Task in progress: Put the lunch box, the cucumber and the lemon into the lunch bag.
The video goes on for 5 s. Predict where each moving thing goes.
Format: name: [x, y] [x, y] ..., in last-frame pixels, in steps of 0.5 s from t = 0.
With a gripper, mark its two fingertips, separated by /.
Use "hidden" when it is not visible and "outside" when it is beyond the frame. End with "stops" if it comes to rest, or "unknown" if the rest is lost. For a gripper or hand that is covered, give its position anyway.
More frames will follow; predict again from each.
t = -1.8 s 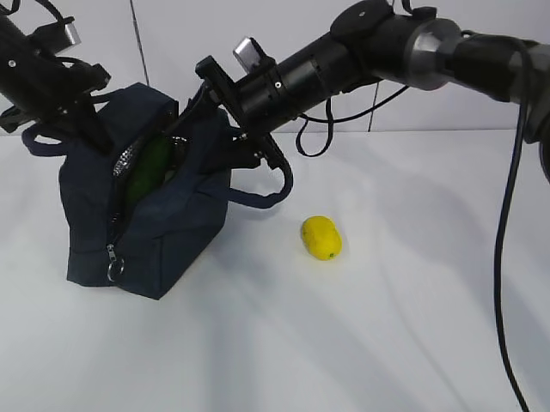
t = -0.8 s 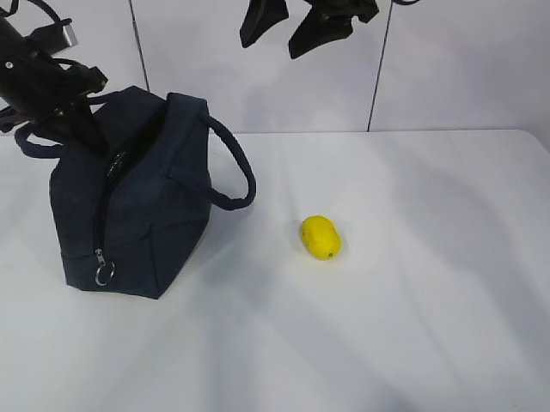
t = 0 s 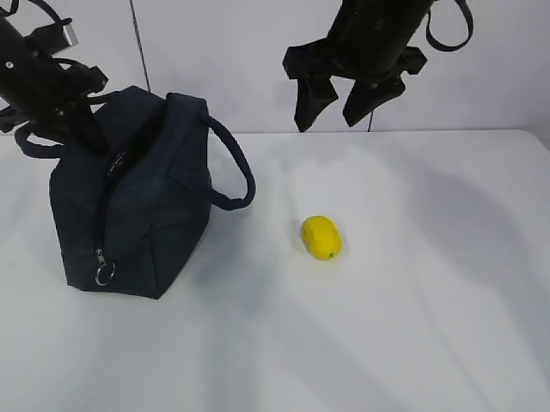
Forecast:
yellow lemon: [321, 238] [321, 238] [321, 238] [321, 238] [321, 238] [321, 238] [321, 238] [321, 238] [321, 238] [324, 240] [319, 221]
robot's right gripper: [309, 125]/[350, 121] [328, 200]/[366, 191] [318, 221]/[355, 214] [306, 222]/[341, 216] [306, 238]/[341, 232] [308, 236]/[342, 229] [310, 237]/[344, 229] [310, 242]/[344, 234] [312, 241]/[341, 235] [317, 243]/[340, 237] [316, 223]/[339, 217]

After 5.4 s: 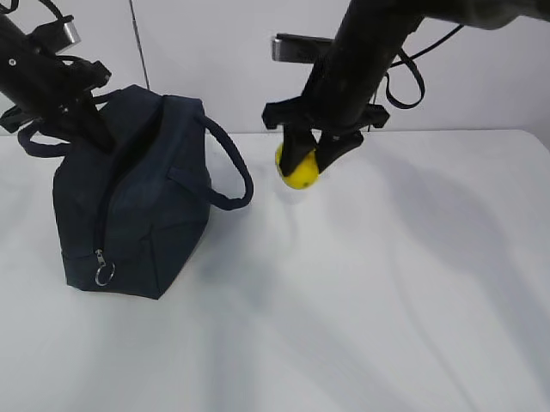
yellow lemon: [297, 165] [199, 115] [152, 108] [157, 142] [161, 155] [161, 154] [146, 165] [142, 161] hidden hidden hidden
robot's left gripper: [113, 151]/[114, 150] [113, 151]/[113, 151] [114, 150]/[114, 150] [114, 150]/[114, 150] [114, 150]/[115, 150] [114, 150]/[115, 150] [114, 150]/[115, 150] [122, 145]/[122, 145] [119, 141]/[126, 137] [112, 131]/[129, 120] [79, 98]/[97, 89]
robot's right gripper: [290, 167]/[315, 166] [171, 86]/[195, 104] [144, 99]/[166, 117] [147, 143]/[169, 155] [162, 156]/[185, 165] [158, 149]/[184, 161] [139, 138]/[175, 160] [107, 84]/[143, 101] [126, 79]/[162, 86] [160, 67]/[194, 65] [197, 65]/[233, 61]

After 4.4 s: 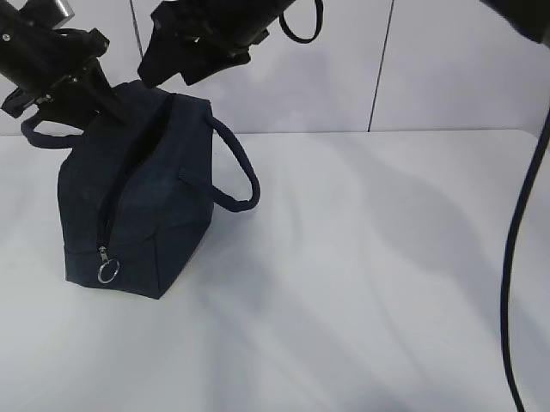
robot's left gripper: [113, 132]/[129, 123] [85, 102]/[103, 93] [35, 69]/[56, 62] outside/[14, 98] outside outside outside stops
robot's right gripper: [157, 73]/[191, 72] [189, 55]/[225, 52] [214, 113]/[253, 111] [208, 110]/[247, 110] [193, 142]/[233, 141] [144, 224]/[190, 204] [124, 284]/[170, 248] [115, 278]/[161, 254] [92, 283]/[140, 267] [55, 293]/[103, 273] [63, 287]/[111, 271]

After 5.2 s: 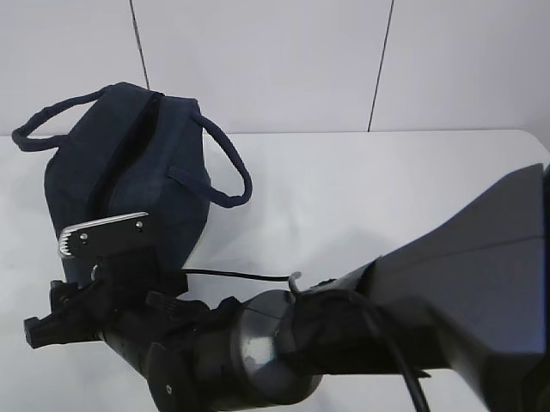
robot's right gripper: [65, 283]/[113, 269] [77, 280]/[124, 270] [79, 283]/[126, 273] [76, 283]/[122, 273] [74, 275]/[119, 265] [87, 268]/[128, 261] [93, 267]/[124, 261] [98, 266]/[120, 262] [94, 265]/[117, 261] [82, 289]/[105, 280] [93, 282]/[116, 275]

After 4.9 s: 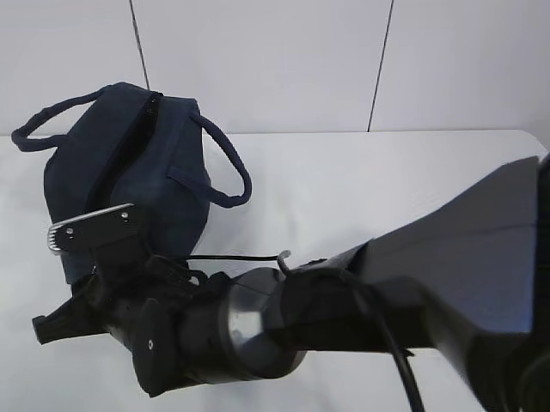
navy zippered lunch bag: [129, 190] [129, 190] [129, 190] [129, 190] [129, 190] [129, 190] [129, 189] [132, 187] [135, 185] [138, 183] [139, 183]
robot's left gripper: outside outside outside outside outside outside outside outside outside [30, 244]/[46, 250] [39, 251]/[54, 256]
robot's right gripper: [88, 280]/[110, 272] [91, 270]/[114, 263] [96, 279]/[119, 273] [103, 277]/[115, 274] [108, 275]/[108, 275] [96, 260]/[96, 260] [102, 250]/[102, 250] [110, 232]/[110, 232] [111, 214]/[111, 214] [114, 196]/[114, 196] [118, 191]/[118, 191]

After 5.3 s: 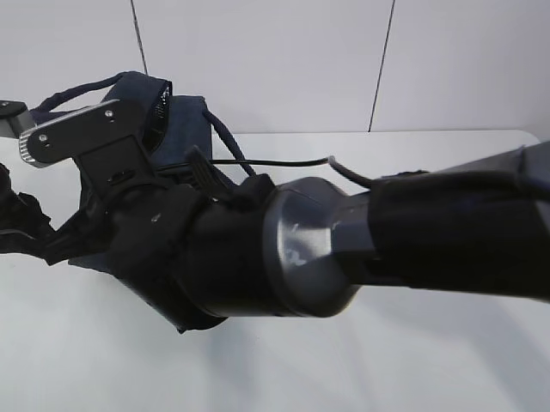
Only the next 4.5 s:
navy zippered lunch bag: [140, 182] [140, 183] [139, 184] [140, 184] [141, 184] [142, 184] [139, 189] [137, 194] [135, 198] [133, 203]
robot's left gripper: [42, 251]/[57, 256] [24, 256]/[39, 262] [44, 229]/[71, 241] [75, 217]/[100, 229] [93, 214]/[94, 215] [96, 219]/[96, 219] [97, 238]/[97, 238] [96, 241]/[96, 241] [94, 259]/[94, 259] [93, 266]/[93, 266]
robot's right gripper: [120, 186]/[120, 186] [123, 153]/[123, 153] [123, 152]/[123, 152] [125, 151]/[125, 151] [125, 151]/[125, 151] [143, 112]/[143, 112] [136, 79]/[136, 79] [148, 67]/[148, 67] [140, 62]/[140, 62] [140, 68]/[140, 68]

